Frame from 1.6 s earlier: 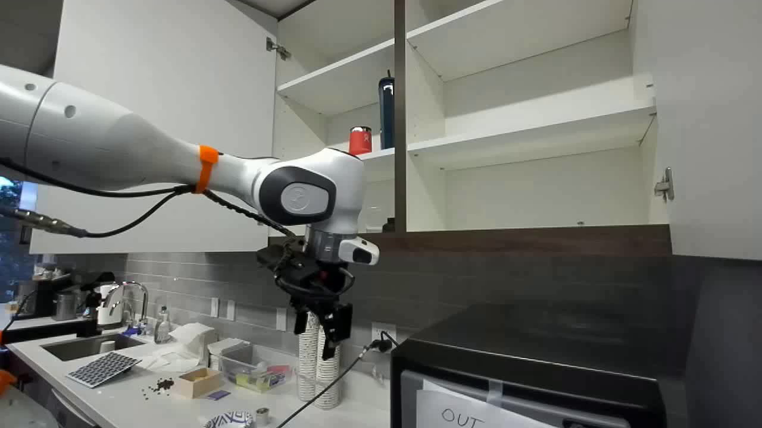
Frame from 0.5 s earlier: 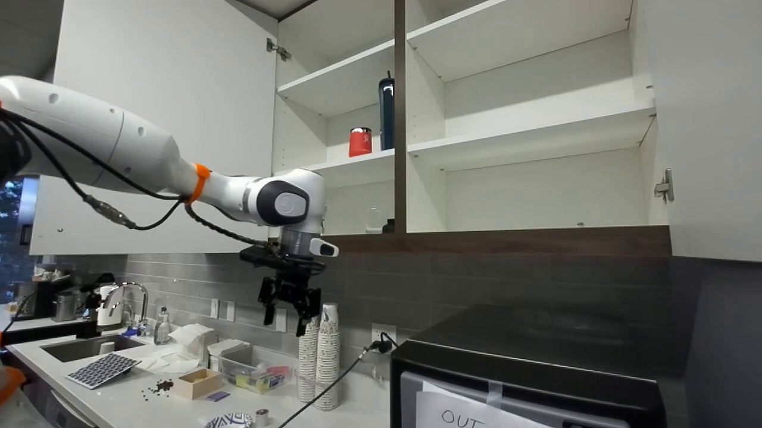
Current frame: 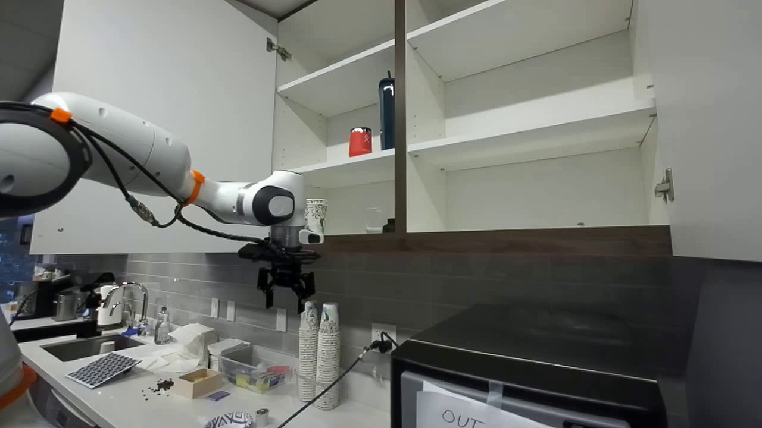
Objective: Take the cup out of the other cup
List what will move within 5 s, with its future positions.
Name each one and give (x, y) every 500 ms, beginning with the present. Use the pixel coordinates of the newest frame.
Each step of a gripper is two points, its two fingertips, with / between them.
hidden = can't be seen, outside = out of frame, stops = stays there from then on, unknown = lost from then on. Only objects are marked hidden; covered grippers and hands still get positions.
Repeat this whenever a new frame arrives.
gripper: (301, 312)/(272, 308) (301, 300)/(274, 295) (298, 294)/(272, 286) (289, 258)/(266, 248) (279, 240)/(256, 230) (290, 242)/(267, 236) (291, 241)/(267, 234) (293, 237)/(273, 230) (294, 216)/(282, 207) (305, 206)/(293, 198) (315, 202)/(303, 194)

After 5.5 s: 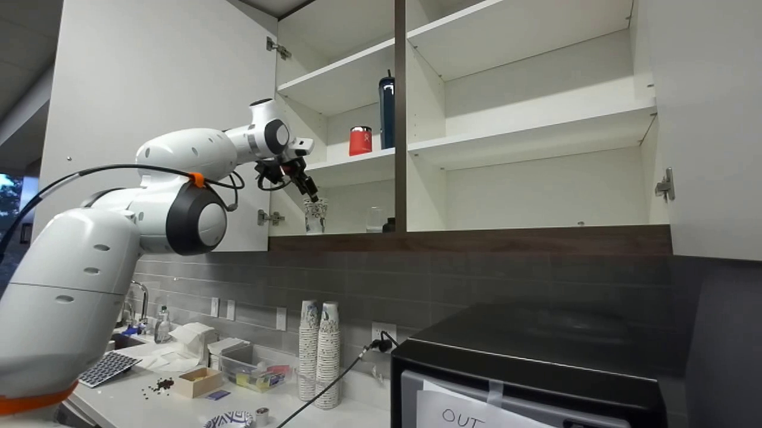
patterned paper cup: (316, 215) (316, 215) (314, 215) (306, 214) (307, 210) (307, 206) (306, 202) (306, 196) stops
gripper: (317, 202)/(306, 195) (317, 203)/(307, 196) (318, 203)/(312, 198) (317, 202)/(317, 202) (319, 197)/(319, 197) (319, 196)/(318, 195) (316, 192)/(316, 192) (317, 188)/(317, 188) stops

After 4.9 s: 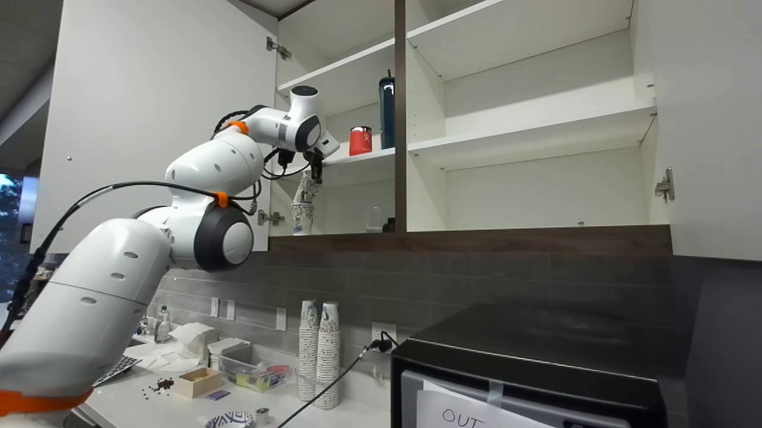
patterned paper cup: (307, 190) (307, 195) (306, 192) (303, 189) (302, 188) (305, 188) (314, 190) (323, 192) (332, 201) (335, 208) (338, 213)
gripper: (321, 184)/(321, 184) (321, 194)/(321, 194) (320, 192)/(320, 191) (319, 190)/(320, 189) (320, 190)/(320, 189) (323, 191)/(323, 191) (330, 191)/(330, 190) (339, 191)/(339, 190) (345, 192)/(345, 192) (346, 196)/(346, 196) (348, 199)/(347, 199)

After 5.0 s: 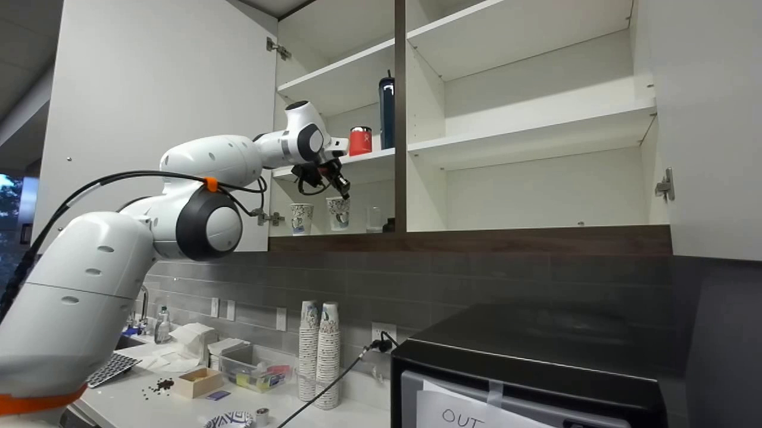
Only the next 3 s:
gripper: (348, 199)/(347, 199) (345, 202)/(344, 202) (344, 202)/(339, 200) (344, 202)/(331, 197) (337, 201)/(320, 195) (321, 200)/(299, 198) (301, 197)/(275, 196)

